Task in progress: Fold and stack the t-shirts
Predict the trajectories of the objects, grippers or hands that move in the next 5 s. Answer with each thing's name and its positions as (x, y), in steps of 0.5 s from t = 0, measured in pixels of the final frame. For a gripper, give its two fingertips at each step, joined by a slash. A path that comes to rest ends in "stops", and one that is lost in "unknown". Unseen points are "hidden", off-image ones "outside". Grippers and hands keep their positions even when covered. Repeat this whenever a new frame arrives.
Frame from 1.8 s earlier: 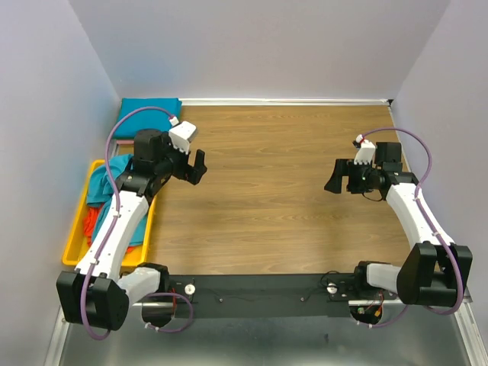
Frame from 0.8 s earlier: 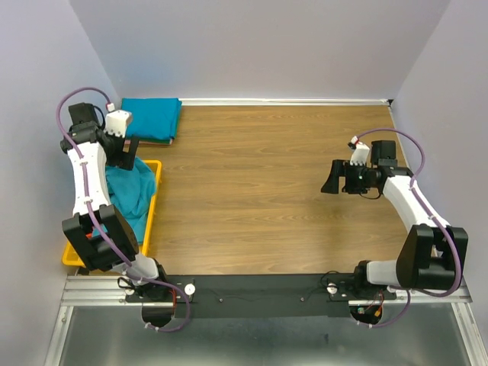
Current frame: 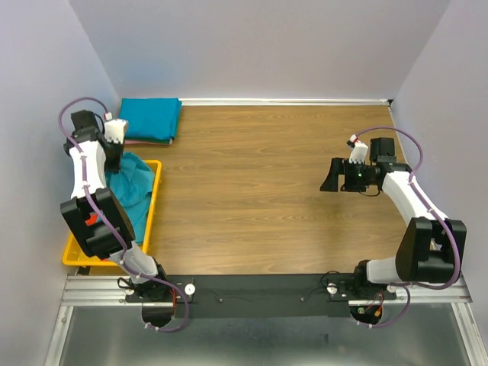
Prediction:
turquoise t-shirt: (125, 196) (161, 134) (266, 116) (267, 163) (267, 191) (265, 193) (260, 198) stops
robot's left gripper: (118, 170)/(118, 170) (180, 85)/(180, 85) (218, 67)/(225, 78) (187, 145)/(201, 159) (206, 190)/(212, 202) (201, 202)/(201, 202) (183, 219)/(183, 221) (229, 120)/(232, 131) (273, 133)/(278, 144) (284, 145)/(290, 158) (287, 156)/(287, 157)
robot's right gripper: (322, 188)/(340, 189) (324, 177)/(342, 174) (325, 178)/(343, 174) (327, 189)/(344, 184) (331, 208)/(348, 204) (340, 212)/(349, 209) (349, 207)/(349, 207) (351, 209)/(352, 209) (351, 212)/(351, 212) (350, 216)/(350, 216) (349, 216)/(350, 216)

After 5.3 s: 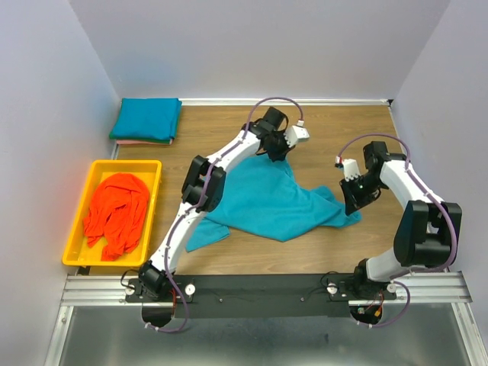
turquoise t-shirt: (258, 200) (258, 200) (258, 200) (258, 200) (258, 200) (258, 200) (250, 184) (235, 163) (242, 176) (239, 179) (240, 179)
robot's left gripper: (282, 159)/(282, 159) (236, 107)/(236, 107) (260, 121)/(267, 134) (273, 146)/(281, 158) (278, 152)/(285, 163) (285, 160)/(285, 160) (253, 98)/(253, 98) (237, 133)/(237, 133) (224, 216)/(224, 216) (216, 221)/(216, 221) (216, 219)/(216, 219)
robot's right gripper: (347, 213)/(348, 212) (339, 200)/(351, 195) (340, 195)/(353, 192) (338, 196)/(355, 192) (340, 197)/(358, 193) (341, 197)/(359, 193) (341, 197)/(360, 192) (339, 179)/(355, 175) (322, 143)/(335, 139) (291, 145)/(303, 139) (289, 143)/(294, 141)

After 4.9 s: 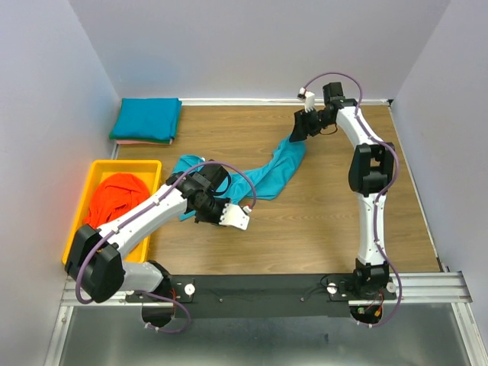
turquoise t-shirt: (239, 179) (241, 180) (242, 181) (242, 182) (245, 189) (246, 191) (246, 191) (246, 191) (246, 190) (248, 142) (248, 114)
robot's left gripper: (215, 220)/(215, 220) (213, 217)/(213, 217) (204, 216)/(204, 216) (192, 207)/(192, 207) (188, 192)/(188, 192) (193, 184)/(193, 184) (194, 184)/(194, 184) (194, 184)/(194, 184) (190, 173)/(190, 173) (181, 94)/(181, 94) (169, 58)/(169, 58)
robot's right gripper: (289, 141)/(296, 137) (299, 159)/(299, 159) (314, 182)/(316, 180) (301, 156)/(304, 154) (306, 197)/(307, 196) (314, 194)/(319, 188) (313, 196)/(318, 190) (314, 200)/(317, 196) (318, 190)/(318, 190) (346, 114)/(346, 114) (360, 77)/(360, 77)

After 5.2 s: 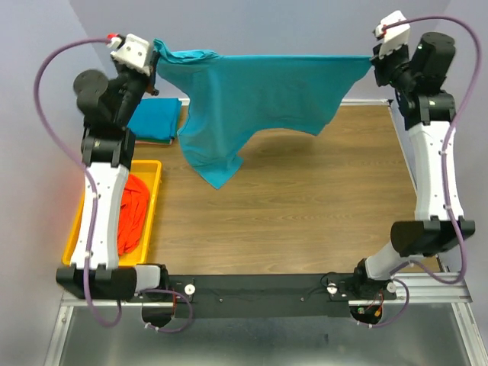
turquoise t-shirt: (248, 103) (263, 124) (274, 175) (266, 202) (265, 201) (265, 199) (265, 199) (265, 199) (265, 199) (264, 198) (264, 192)
robot's left gripper: (155, 50)/(155, 50) (113, 92)/(113, 92) (144, 90)/(144, 90) (199, 132)/(199, 132) (210, 124)/(210, 124) (207, 123)/(212, 126) (204, 116)/(212, 121) (209, 128)/(215, 131) (212, 128)/(216, 130) (215, 128)/(215, 128) (211, 110)/(211, 110)
robot's right gripper: (374, 59)/(374, 59) (431, 55)/(431, 55) (397, 75)/(397, 75) (349, 137)/(349, 137) (340, 146)/(340, 146) (339, 144)/(339, 144) (339, 142)/(339, 142) (338, 143)/(338, 143) (337, 142)/(337, 142) (337, 143)/(337, 143) (339, 138)/(339, 138)

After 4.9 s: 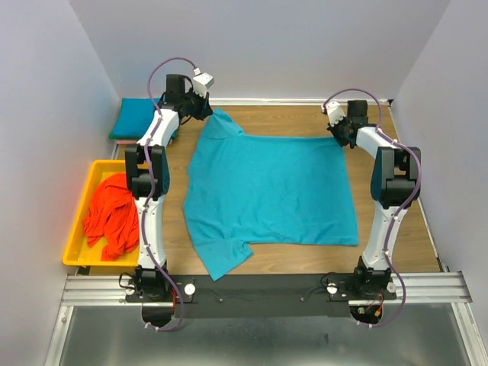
turquoise t-shirt: (264, 192) (265, 190) (265, 193) (264, 199) (263, 204) (263, 204) stops
robot's left gripper: (212, 112)/(212, 112) (207, 119)/(207, 119) (202, 128)/(202, 128) (200, 153)/(200, 153) (197, 173)/(197, 173) (196, 180)/(196, 180) (199, 157)/(202, 163) (213, 167)/(216, 173) (219, 170)/(222, 175) (221, 181)/(221, 181) (223, 196)/(224, 199)
robot's right gripper: (338, 139)/(338, 139) (343, 133)/(343, 133) (346, 141)/(346, 141) (346, 155)/(346, 155) (343, 167)/(343, 167) (342, 175)/(342, 175) (340, 165)/(345, 160) (333, 177)/(337, 174) (335, 184)/(338, 182) stops

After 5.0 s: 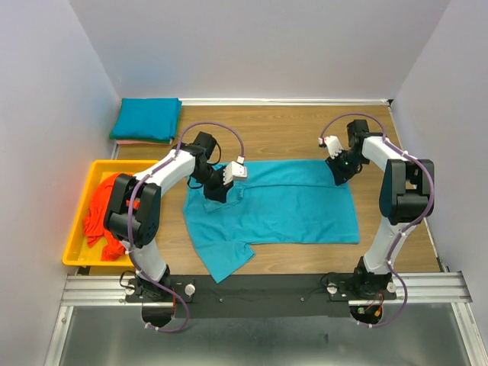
turquoise t-shirt: (265, 207) (265, 207) (265, 205) (265, 199) (265, 194) (265, 183) stops
robot's left gripper: (226, 199)/(226, 201) (214, 171)/(215, 175) (198, 154)/(201, 156) (198, 139)/(202, 142) (201, 159)/(204, 160) (201, 140)/(206, 144) (195, 180)/(198, 190) (198, 201)/(200, 211) stops
robot's right gripper: (336, 184)/(339, 181) (337, 182)/(340, 180) (337, 181)/(340, 178) (332, 161)/(336, 158) (332, 160)/(335, 158) (329, 152)/(342, 143) (337, 191)/(344, 180) (344, 226)/(348, 218) (345, 223)/(349, 216) (344, 215)/(348, 208) (345, 220)/(348, 214)

